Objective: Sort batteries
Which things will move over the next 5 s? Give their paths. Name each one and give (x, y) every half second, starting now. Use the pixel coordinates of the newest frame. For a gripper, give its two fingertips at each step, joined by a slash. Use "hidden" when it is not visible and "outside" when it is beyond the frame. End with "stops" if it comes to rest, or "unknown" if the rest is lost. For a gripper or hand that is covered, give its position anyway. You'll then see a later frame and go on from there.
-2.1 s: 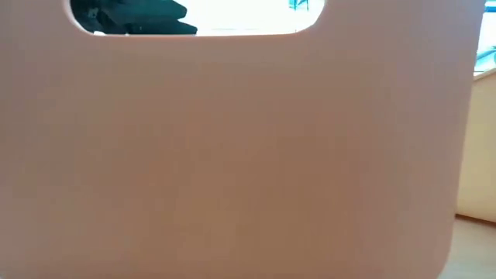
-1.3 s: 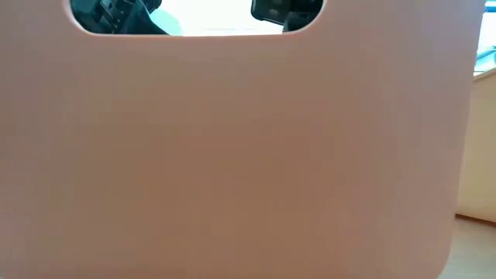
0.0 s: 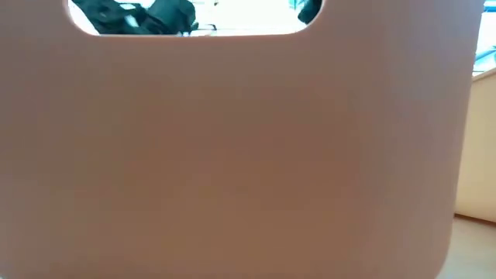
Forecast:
pink plastic bin: (225, 132) (225, 132) (234, 130) (242, 128) (250, 127) stops
left gripper: (225, 97)/(205, 101) outside outside outside (163, 37)/(141, 30) (194, 65)/(170, 63) (225, 94)/(200, 96) (240, 85)/(229, 93) (240, 85)/(228, 68) (240, 88)/(230, 81) (240, 90)/(231, 88)

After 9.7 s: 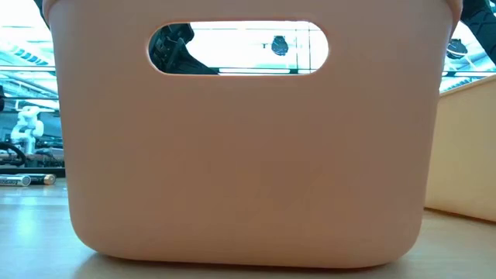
right gripper: outside outside outside (318, 112)/(339, 112) (248, 89)/(262, 93) (256, 93)/(275, 89) (250, 91)/(263, 93) (295, 91)/(308, 95) (345, 105)/(360, 105) outside outside

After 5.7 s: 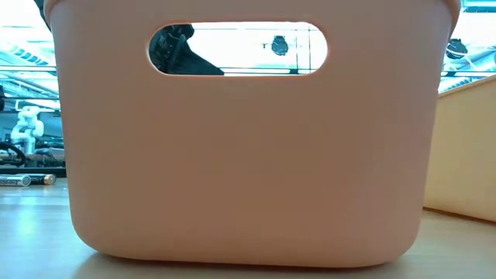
left gripper: (240, 90)/(231, 88) (221, 113)/(208, 113) (206, 131)/(190, 133) (208, 130)/(192, 131) stops
right gripper: outside outside outside outside (458, 128)/(478, 128) (448, 119)/(468, 119) (403, 90)/(418, 90) (401, 113)/(417, 113) (400, 136)/(416, 136) (399, 155)/(415, 155) (399, 155)/(415, 155)

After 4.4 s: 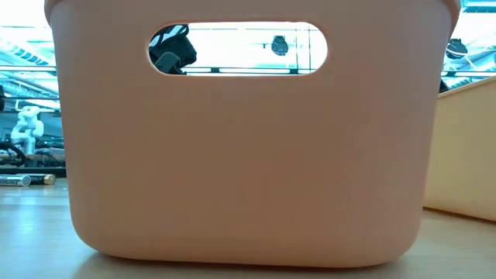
left gripper: (209, 129)/(194, 130) (209, 129)/(194, 130) (209, 129)/(194, 130) (209, 129)/(194, 130) (209, 129)/(194, 130) (215, 120)/(200, 122) (222, 110)/(208, 112) (229, 100)/(215, 102) (207, 77)/(192, 79) (169, 44)/(151, 48) (39, 87)/(8, 97)
right gripper: (399, 155)/(415, 155) (399, 155)/(415, 155) (399, 155)/(415, 155) (403, 155)/(415, 155) (384, 132)/(395, 132) (384, 106)/(396, 106) (390, 78)/(401, 78) (395, 50)/(407, 50) (435, 87)/(452, 85) (449, 116)/(473, 116) (380, 58)/(399, 58)

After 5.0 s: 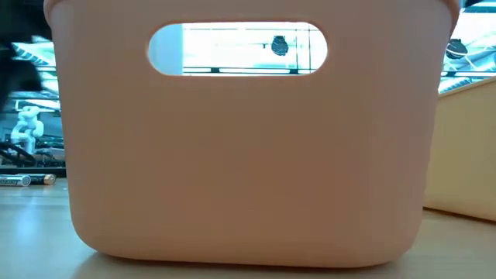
left gripper: (39, 87)/(8, 97) outside outside outside outside outside (243, 60)/(235, 68) (245, 65)/(234, 74) (247, 73)/(233, 84) (239, 54)/(186, 66) (212, 42)/(182, 52)
right gripper: (380, 58)/(399, 58) (350, 51)/(365, 55) (334, 55)/(350, 59) (319, 57)/(335, 59) (312, 54)/(324, 51) (304, 52)/(314, 43) (302, 52)/(309, 41) (303, 54)/(310, 43) (304, 57)/(311, 46) (302, 58)/(308, 47) (297, 69)/(307, 75)

